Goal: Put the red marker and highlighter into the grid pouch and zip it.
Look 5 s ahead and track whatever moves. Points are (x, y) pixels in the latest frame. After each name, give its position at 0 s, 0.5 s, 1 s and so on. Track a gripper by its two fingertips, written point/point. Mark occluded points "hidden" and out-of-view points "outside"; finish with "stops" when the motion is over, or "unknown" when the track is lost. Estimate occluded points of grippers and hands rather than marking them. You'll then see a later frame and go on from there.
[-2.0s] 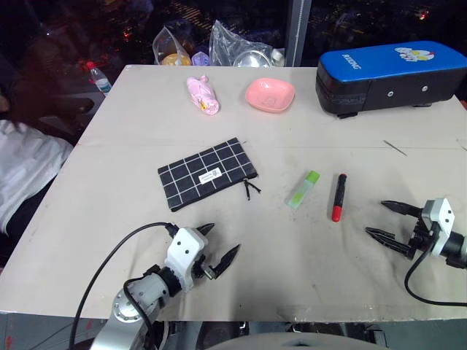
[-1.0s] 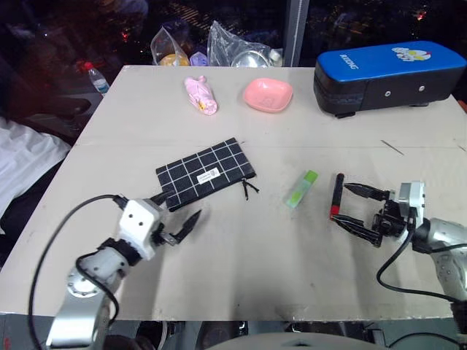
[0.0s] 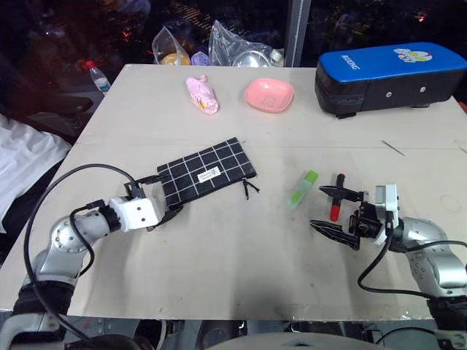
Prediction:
black grid pouch: (207, 174) (210, 167) (222, 160) (241, 151) (255, 143) (258, 145) (261, 147) (258, 153) stops
left gripper: (169, 175)/(184, 206) (184, 187)/(189, 195) (196, 179)/(198, 183) (210, 163)/(213, 166) (222, 154)/(224, 157) (228, 158)/(230, 161) (232, 161)/(234, 164) (219, 158)/(238, 173) (206, 164)/(224, 181) (215, 160)/(227, 183) (222, 162)/(236, 176)
right gripper: (309, 222)/(318, 187) (309, 221)/(319, 187) (301, 209)/(315, 178) (290, 189)/(308, 164) (279, 168)/(301, 151) (282, 155)/(293, 146) (284, 147)/(287, 144) (285, 150)/(289, 147) (287, 151)/(290, 148) stops

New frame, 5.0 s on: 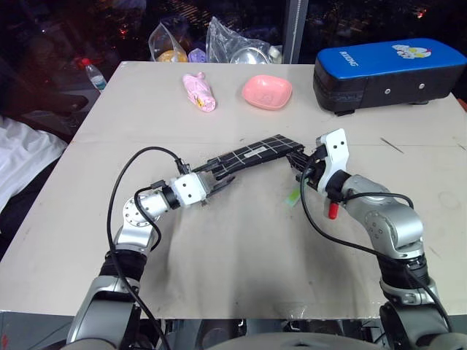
black grid pouch: (255, 155) (258, 152) (264, 151) (262, 149) (263, 149) (263, 150) (264, 151) stops
left gripper: (222, 162)/(236, 176) (233, 164)/(236, 168) (243, 165)/(245, 168) (242, 165)/(244, 168) (243, 165)/(245, 168) (244, 166)/(246, 169) (245, 167)/(247, 171) (245, 167)/(247, 171) (246, 168)/(247, 171) (246, 168)/(247, 171) (248, 164)/(250, 168)
right gripper: (286, 155)/(290, 152) (286, 155)/(290, 152) (274, 163)/(278, 160) (278, 163)/(298, 149) (285, 159)/(298, 152) (286, 158)/(294, 153) (289, 157)/(293, 154) (280, 157)/(284, 155) (261, 165)/(265, 162) (239, 175)/(242, 172) (251, 172)/(261, 160)

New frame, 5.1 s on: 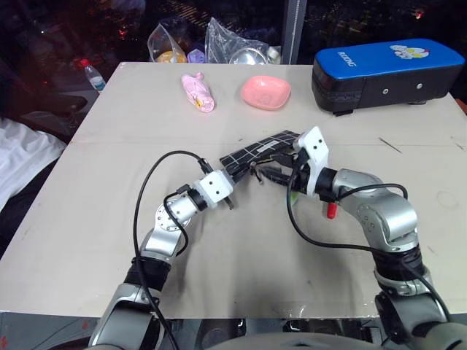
black grid pouch: (267, 150) (270, 149) (270, 152) (274, 147) (277, 144) (280, 143) (284, 141) (287, 144) (287, 145) (285, 144) (276, 141)
red and black marker: (336, 196) (336, 196) (336, 196) (336, 196) (337, 196) (334, 180) (321, 144) (292, 145) (273, 153) (266, 153) (259, 152)
left gripper: (248, 163)/(250, 166) (252, 157)/(255, 160) (255, 157)/(258, 161) (253, 152)/(255, 156) (252, 148)/(254, 152) (254, 147)/(256, 151) (258, 146)/(260, 149) (263, 149)/(265, 153) (262, 151)/(264, 154) (257, 150)/(259, 153) (248, 149)/(251, 152)
right gripper: (258, 170)/(270, 155) (260, 155)/(266, 150) (263, 171)/(276, 134) (293, 181)/(315, 165) (324, 195)/(343, 194) (333, 189)/(340, 184) (326, 151)/(329, 140) (299, 148)/(301, 139) (282, 159)/(284, 136) (299, 170)/(302, 129) (302, 184)/(300, 150)

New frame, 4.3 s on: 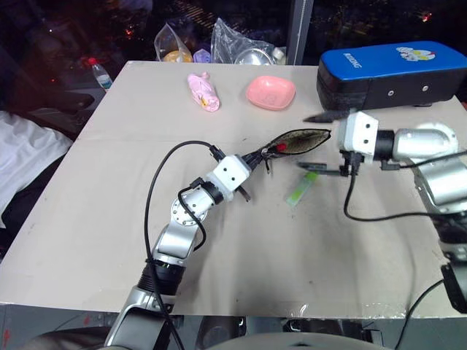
black grid pouch: (289, 144) (280, 142) (270, 140) (265, 139) (264, 139) (272, 138) (279, 135) (279, 136) (281, 139) (284, 143) (287, 146)
red and black marker: (269, 154) (262, 152) (255, 151) (250, 150) (249, 149) (255, 149) (257, 147) hidden hidden hidden hidden
green highlighter: (300, 187) (299, 186) (298, 186) (296, 184) (299, 175) (307, 139) (299, 130) (282, 137) (276, 144) (277, 148) (280, 150)
left gripper: (260, 150)/(263, 154) (252, 149)/(254, 152) (243, 148)/(246, 151) (239, 148)/(242, 151) (239, 148)/(242, 151) (245, 146)/(248, 149) (251, 145)/(253, 149) (255, 147)/(258, 151) (256, 148)/(259, 152) (258, 153)/(261, 157) (260, 160)/(262, 163)
right gripper: (297, 164)/(303, 120) (301, 179)/(301, 141) (305, 193)/(299, 162) (305, 194)/(299, 174) (306, 182)/(304, 168) (313, 146)/(311, 132) (299, 135)/(297, 125) (271, 147)/(269, 136) (284, 149)/(289, 113) (276, 156)/(286, 125) (263, 165)/(278, 145)

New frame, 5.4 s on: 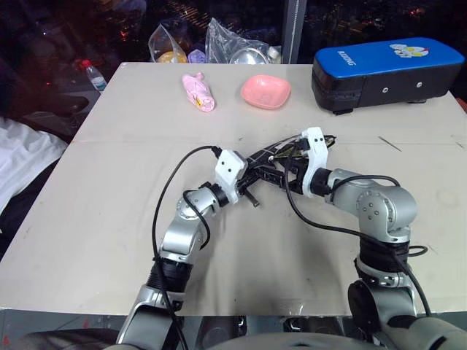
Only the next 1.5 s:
right gripper: (255, 170)/(272, 160) (273, 165)/(285, 157) (292, 159)/(297, 154) (312, 153)/(314, 149)

